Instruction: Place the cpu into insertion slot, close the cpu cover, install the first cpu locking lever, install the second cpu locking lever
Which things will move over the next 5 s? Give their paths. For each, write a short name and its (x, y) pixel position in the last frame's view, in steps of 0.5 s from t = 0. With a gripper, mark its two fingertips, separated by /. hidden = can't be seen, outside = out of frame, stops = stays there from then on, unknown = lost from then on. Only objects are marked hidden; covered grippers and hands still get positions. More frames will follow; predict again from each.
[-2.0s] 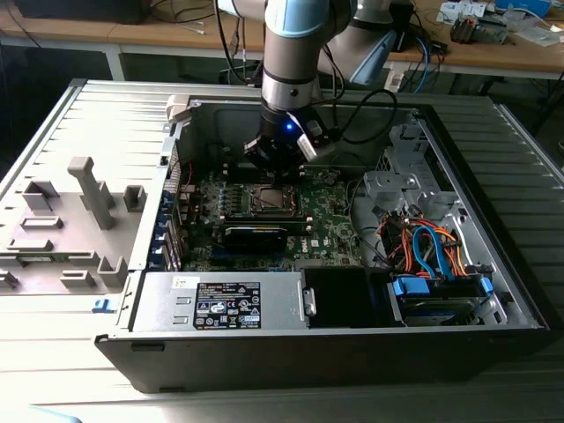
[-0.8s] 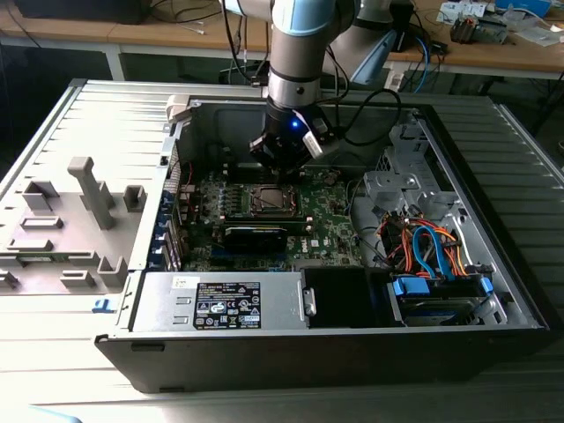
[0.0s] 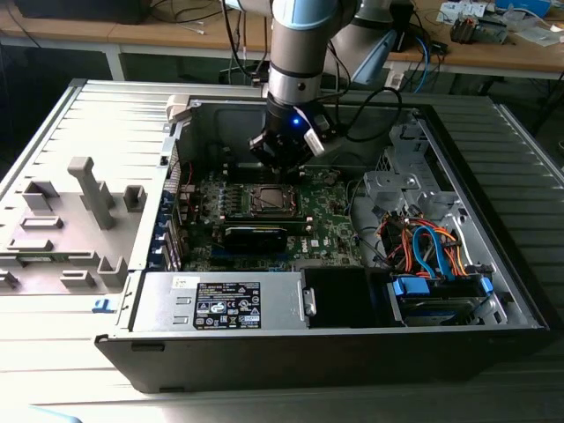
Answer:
gripper: (281, 180)/(281, 181) (282, 188)/(281, 188) (282, 194)/(282, 194) (282, 195)/(282, 195) (283, 192)/(282, 192) (283, 188)/(283, 188) (284, 184)/(283, 184) (284, 184)/(283, 184) (284, 184)/(283, 184) (284, 187)/(284, 187) (286, 199)/(285, 199)

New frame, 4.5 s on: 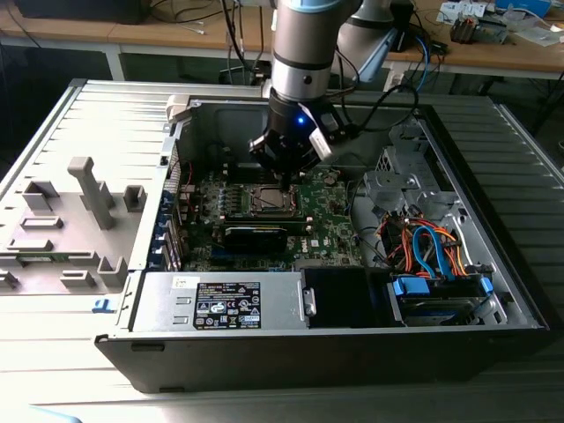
gripper: (284, 187)/(284, 187) (286, 199)/(285, 199) (285, 201)/(285, 201) (281, 203)/(281, 203) (271, 204)/(271, 204) (261, 205)/(260, 205) (254, 209)/(254, 209) (253, 210)/(253, 210) (253, 207)/(253, 207) (252, 203)/(252, 203) (254, 201)/(253, 201)

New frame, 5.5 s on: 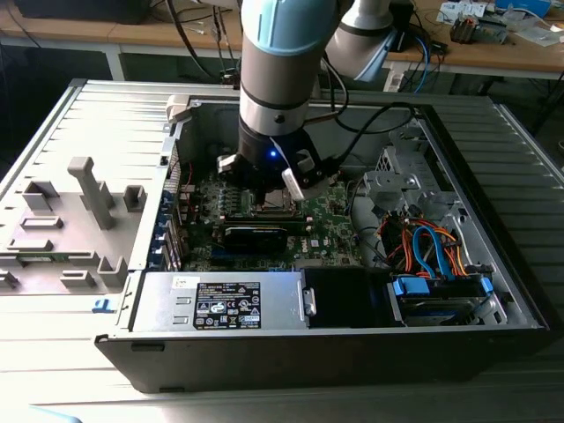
gripper: (260, 199)/(259, 199) (260, 202)/(260, 202) (259, 204)/(259, 204) (256, 208)/(255, 208) (252, 211)/(252, 211) (251, 213)/(250, 213) (245, 215)/(245, 215) (245, 214)/(245, 214) (244, 212)/(244, 212) stops

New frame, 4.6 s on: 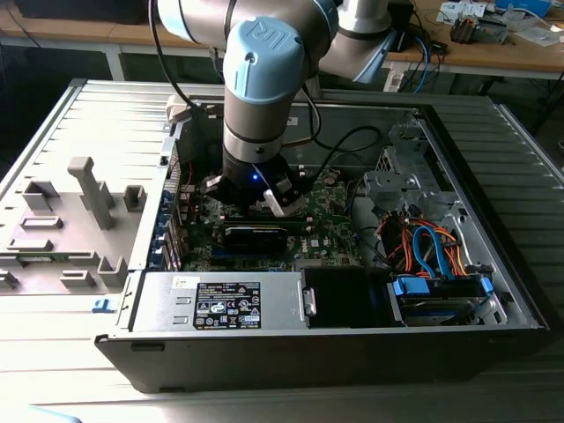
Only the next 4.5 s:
gripper: (244, 211)/(244, 211) (245, 208)/(245, 208) (245, 210)/(245, 210) (247, 204)/(246, 204) (256, 204)/(256, 204) (262, 201)/(261, 201) (264, 201)/(263, 201) (265, 202)/(264, 202) (268, 199)/(267, 199) (273, 196)/(272, 196)

